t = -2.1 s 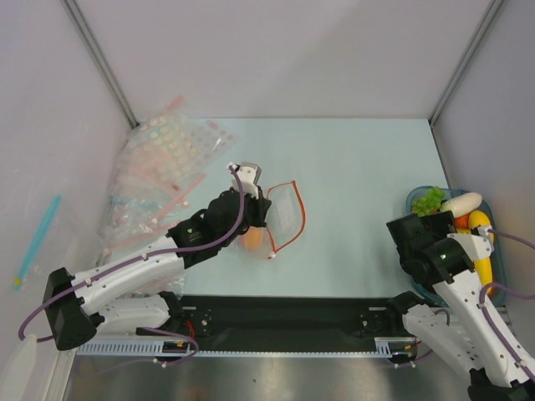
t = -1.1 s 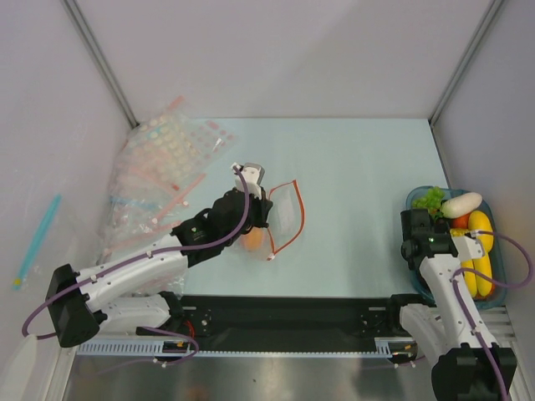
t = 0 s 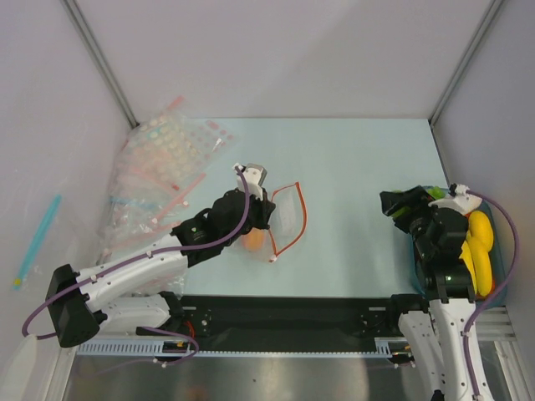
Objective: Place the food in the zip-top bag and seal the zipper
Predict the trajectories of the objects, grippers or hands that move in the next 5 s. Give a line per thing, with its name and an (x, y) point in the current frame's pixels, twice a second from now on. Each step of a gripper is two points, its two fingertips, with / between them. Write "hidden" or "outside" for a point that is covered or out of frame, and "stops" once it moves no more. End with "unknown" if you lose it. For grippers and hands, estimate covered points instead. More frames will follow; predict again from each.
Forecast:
clear zip-top bag with red zipper: (274, 224) (274, 224) (277, 222) (281, 221) (284, 221) (286, 221) stops
peach: (253, 239) (253, 239) (263, 243) (270, 246) stops
green lime: (398, 206) (307, 207) (292, 218) (282, 225) (283, 227) stops
robot's right gripper: (383, 193)/(398, 205) (293, 213)/(308, 205) (268, 207)/(287, 198) (277, 191)/(302, 182) (375, 173)/(401, 191) (398, 181)/(418, 206) (404, 186)/(426, 208) (416, 185)/(436, 208) (430, 183)/(446, 209) (423, 197)/(436, 218) (431, 209)/(431, 211)

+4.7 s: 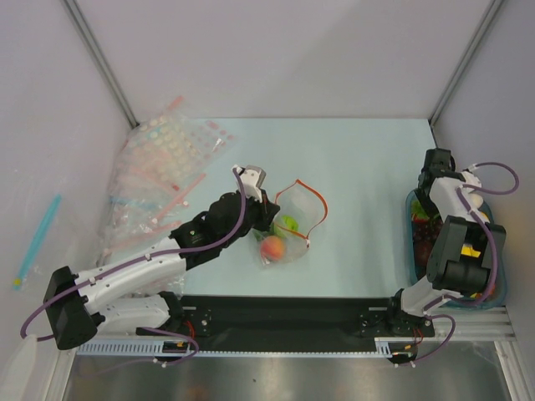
clear zip-top bag with red zipper: (288, 222) (288, 222) (288, 222) (287, 222) (286, 222) (282, 221) (281, 221) (278, 223) (274, 230) (269, 236) (268, 233)
peach: (272, 248) (272, 248) (272, 248) (270, 249) (269, 249) (267, 248) (265, 247) (261, 248) (252, 255) (243, 261) (245, 258)
green lime: (287, 226) (287, 226) (287, 226) (286, 226) (284, 226) (280, 224) (278, 224) (275, 225) (269, 236) (262, 246) (261, 241)
green grape bunch: (426, 206) (419, 193) (406, 180) (365, 179) (326, 183) (315, 193) (305, 204) (296, 214) (287, 226) (279, 238) (277, 235)
white radish: (462, 204) hidden hidden (372, 159) (317, 148) (302, 166) (290, 184) (279, 200) (273, 211) (266, 221) (263, 218)
robot's left gripper: (278, 207)/(278, 207) (278, 206)/(278, 206) (279, 207)/(279, 207) (278, 206)/(278, 206) (271, 201)/(271, 201) (260, 195)/(260, 195) (254, 193)/(254, 193) (277, 205)/(277, 205) (278, 206)/(278, 206) (270, 204)/(270, 204) (258, 200)/(258, 200)
robot's right gripper: (427, 202)/(433, 213) (429, 208)/(431, 210) (405, 182)/(407, 184) (357, 172)/(360, 172) (323, 186)/(325, 185) (311, 200)/(312, 198) (298, 217)/(299, 215) (298, 217)/(300, 215) (296, 218)/(300, 214) (286, 223)/(301, 209) (292, 213)/(309, 202)

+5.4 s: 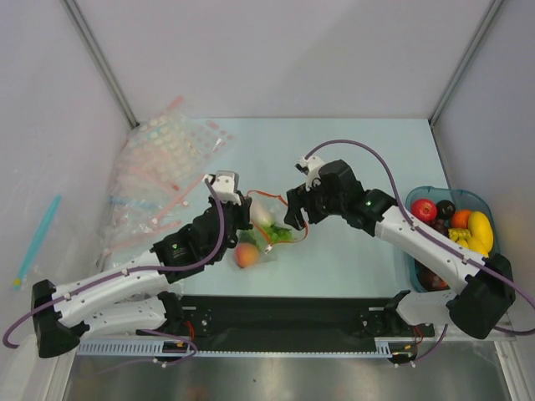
clear zip-top bag with red zipper: (267, 231) (265, 228) (275, 223) (300, 212) (281, 226) (275, 228) stops
peach: (246, 255) (244, 254) (265, 247) (317, 232) (259, 239) (244, 240) stops
green lime: (260, 237) (256, 234) (271, 234) (310, 237) (275, 239) (266, 238) stops
green grape bunch: (275, 233) (272, 228) (284, 227) (314, 228) (287, 232) (277, 235) stops
white radish: (261, 216) (257, 212) (272, 208) (311, 199) (285, 210) (276, 212) stops
robot's left gripper: (250, 197)/(250, 197) (242, 194)/(242, 194) (255, 195)/(255, 195) (263, 198)/(263, 198) (270, 200)/(270, 200) stops
robot's right gripper: (286, 220)/(304, 209) (292, 220)/(308, 212) (298, 215)/(298, 215) (311, 193)/(311, 193) (304, 203)/(311, 200) (349, 176)/(380, 182) (419, 190)/(440, 216) (424, 210)/(439, 237) (429, 217)/(439, 247) (429, 235)/(436, 265) (431, 241)/(435, 261)

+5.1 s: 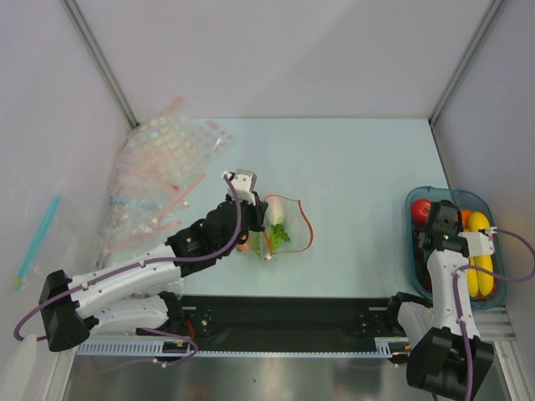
dark red apple: (425, 255) (425, 255) (425, 256) (425, 260) (425, 263) hidden hidden hidden (396, 217) (335, 210) (289, 222)
robot's right gripper: (433, 239)/(437, 259) (432, 220)/(436, 232) (424, 224)/(433, 252) (426, 226)/(434, 253) (430, 230)/(438, 258) (428, 239)/(435, 269) (419, 248)/(426, 270) (431, 227)/(436, 248) (394, 200)/(405, 214) (318, 213)/(332, 214) (282, 218)/(297, 216)

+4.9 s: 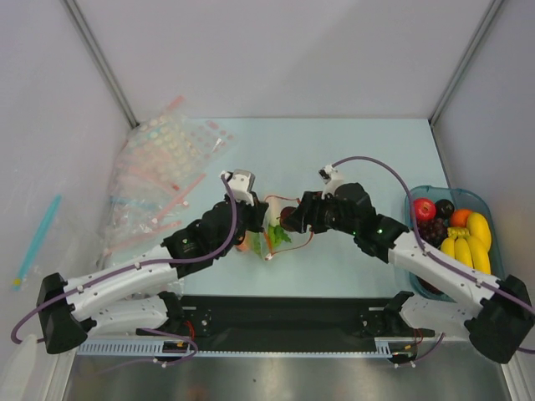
dark red apple: (290, 219) (282, 233) (279, 240) stops
robot's right gripper: (285, 220)/(300, 218) (267, 208)/(290, 200) (327, 183)/(356, 183) (388, 191)/(411, 213) (421, 203)/(438, 231) (426, 213)/(439, 241) (423, 214)/(433, 240) (421, 228)/(425, 242) (436, 222)/(436, 222) (433, 215)/(440, 233) (431, 204)/(437, 221)

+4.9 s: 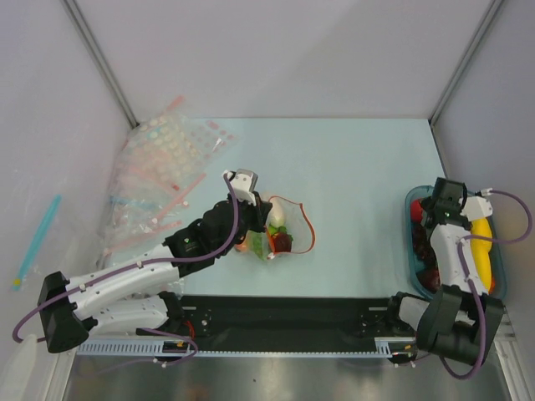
robot's right gripper: (431, 206)/(438, 225) (427, 202)/(432, 218) (431, 208)/(431, 208) (436, 204)/(436, 204) (433, 206)/(434, 210) (430, 210)/(431, 215) (432, 211)/(432, 211) (435, 208)/(435, 208) (436, 205)/(436, 209) (432, 207)/(433, 212) (432, 204)/(433, 204)

